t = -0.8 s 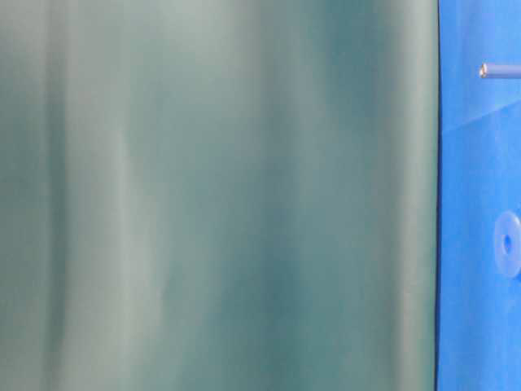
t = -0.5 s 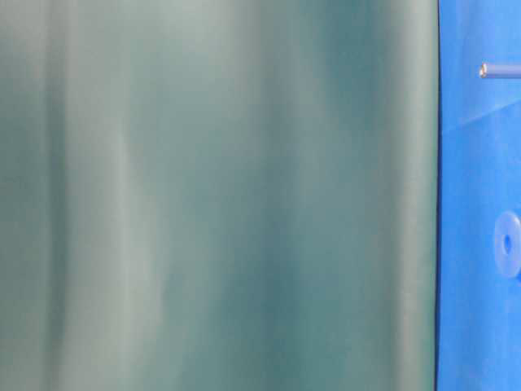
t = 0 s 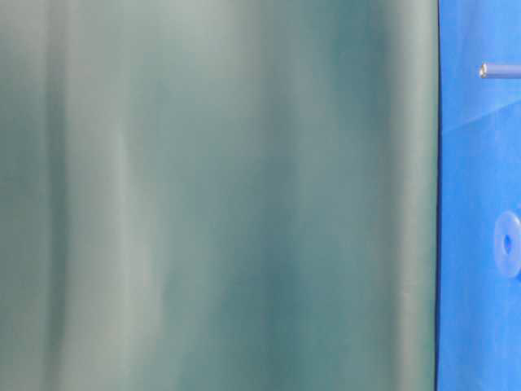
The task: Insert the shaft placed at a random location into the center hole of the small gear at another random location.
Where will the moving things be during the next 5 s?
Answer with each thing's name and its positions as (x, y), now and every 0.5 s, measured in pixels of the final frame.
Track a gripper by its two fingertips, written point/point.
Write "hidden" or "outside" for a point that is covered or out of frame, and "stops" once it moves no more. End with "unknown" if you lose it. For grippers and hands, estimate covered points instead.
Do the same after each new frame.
light blue cylindrical shaft: (510, 71) (510, 71) (505, 71) (479, 71) (454, 72) (431, 74) (430, 148) (427, 232) (456, 250) (482, 249) (462, 248)
black robot gripper: outside outside (471, 76)/(443, 73) (448, 79)/(428, 76) (424, 82)/(413, 79) (404, 86)/(400, 83) (402, 161)/(399, 158) (398, 245)/(395, 242) (426, 266)/(423, 262) (452, 267)/(448, 264) (432, 265)/(429, 262)

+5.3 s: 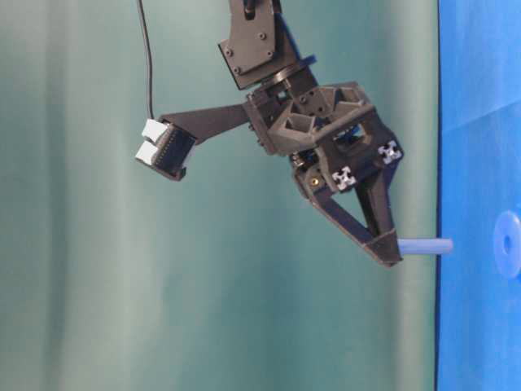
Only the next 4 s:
light blue cylindrical shaft: (422, 246) (454, 245) (485, 244) (422, 248) (463, 245) (502, 244) (519, 242) hidden hidden
black robot gripper: (394, 261)/(391, 258) (425, 261)/(421, 258) (456, 261)/(452, 258) (393, 263)/(390, 260) (433, 262)/(430, 259) (475, 261)/(471, 258) (500, 257)/(496, 254) (508, 259)/(496, 251) (513, 261)/(487, 246)

